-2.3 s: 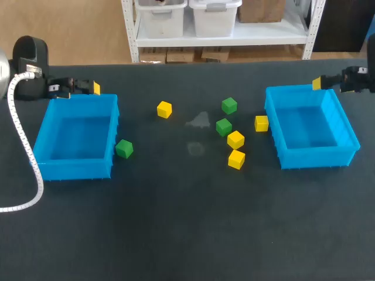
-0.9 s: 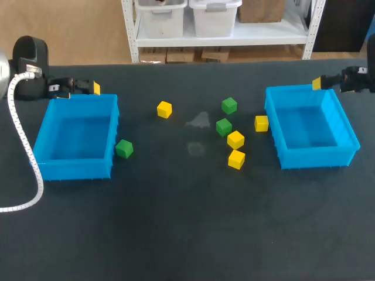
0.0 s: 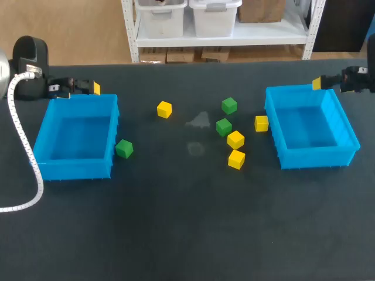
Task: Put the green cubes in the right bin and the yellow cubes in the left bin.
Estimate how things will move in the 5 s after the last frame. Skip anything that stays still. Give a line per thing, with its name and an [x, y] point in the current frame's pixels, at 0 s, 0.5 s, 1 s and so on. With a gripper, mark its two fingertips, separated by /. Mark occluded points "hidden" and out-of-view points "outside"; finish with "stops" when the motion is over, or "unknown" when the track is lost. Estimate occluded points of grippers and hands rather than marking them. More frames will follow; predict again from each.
green cube: [229, 105] [229, 105] [229, 105] [229, 105] [229, 105] [229, 105] [229, 105] [230, 105] [231, 105] [235, 90] [271, 59]
robot's right gripper: [315, 86]/[341, 88] [311, 76]/[337, 77] [274, 59]/[302, 52] [238, 61]/[267, 52] [228, 79]/[256, 70] [223, 91]/[250, 81] [222, 107]/[248, 97] [221, 113]/[247, 102] [225, 108]/[239, 102] [229, 93]/[238, 89] [264, 59]/[275, 56]

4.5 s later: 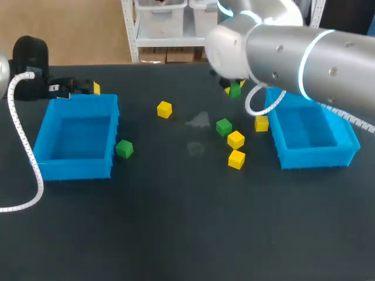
green cube: [235, 90] [271, 59] [306, 98] [307, 108] [292, 127] stops
green cube: [224, 127] [224, 127] [224, 127] [224, 127] [224, 127] [224, 127] [224, 127] [224, 127] [227, 120] [232, 107] [253, 97]
robot's right gripper: [229, 93]/[238, 89] [264, 59]/[275, 56] [298, 97]/[310, 97] [301, 107]/[314, 105] [269, 86]/[301, 77] [235, 92]/[263, 81] [214, 107]/[240, 95] [212, 127]/[238, 116] [215, 141]/[234, 130] [219, 130]/[228, 125] [243, 94]/[254, 90]

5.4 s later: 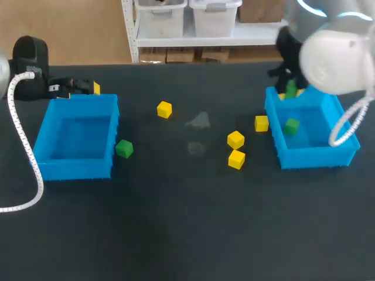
green cube: [291, 90] [308, 117] [315, 115] [316, 115] hidden hidden hidden hidden hidden hidden hidden
green cube: [124, 149] [124, 149] [124, 149] [124, 149] [124, 149] [124, 149] [124, 149] [124, 149] [121, 148] [117, 148] [117, 148]
robot's right gripper: [282, 98]/[294, 95] [307, 105]/[320, 100] [289, 95]/[312, 80] [239, 103]/[254, 81] [195, 119]/[205, 95] [168, 121]/[179, 97] [154, 134]/[165, 109] [142, 138]/[154, 113] [131, 146]/[143, 121] [129, 145]/[141, 121] [131, 152]/[143, 127]

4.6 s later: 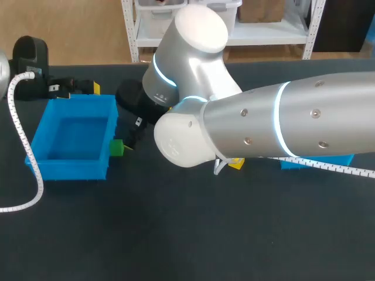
green cube: [117, 148] [117, 148] [117, 148] [117, 148] [118, 145] [133, 129] [169, 98] [222, 80] [266, 72] [288, 79] [292, 85]
robot's right gripper: [130, 146]/[141, 122] [131, 153]/[142, 128] [122, 154]/[133, 129] [117, 158]/[126, 134] [120, 151]/[124, 142] [135, 134]/[139, 125] [173, 103]/[178, 95] [224, 78]/[232, 72] [271, 75]/[280, 70] [291, 88]/[302, 83] [294, 89]/[305, 86]

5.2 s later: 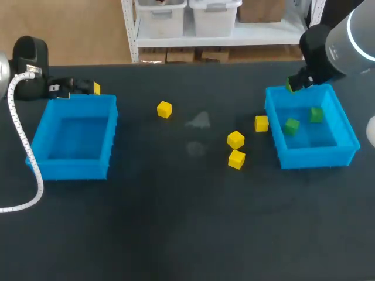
green cube: [293, 85] [281, 114] stops
yellow cube: [165, 109] [165, 109] [165, 109] [165, 109] [165, 109] [165, 109] [165, 109] [165, 109] [165, 109] [166, 112] [144, 110]
robot's left gripper: [68, 95]/[96, 92] [68, 95]/[96, 92] [68, 95]/[96, 92] [79, 73]/[105, 77] [117, 71]/[146, 73] [145, 76]/[174, 79] [153, 99]/[181, 102] [152, 101]/[179, 106] [153, 108]/[180, 114] [162, 113]/[171, 116] [159, 84]/[168, 87]
robot's right gripper: [294, 88]/[305, 85] [287, 92]/[315, 83] stops

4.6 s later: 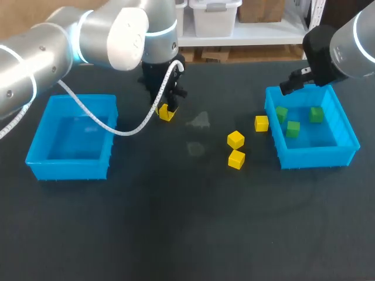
yellow cube: [166, 112] [138, 109] [110, 105] [87, 106] [87, 121] [86, 137] [86, 150] stops
robot's left gripper: [160, 113]/[169, 116] [154, 78]/[163, 82] [107, 77]/[118, 80] [77, 110]/[89, 112] [74, 126]/[95, 129] [121, 94]/[149, 106] [186, 93]/[206, 109] [220, 101]/[238, 120] [227, 119]/[245, 137] [223, 131]/[242, 150] [226, 139]/[235, 148]

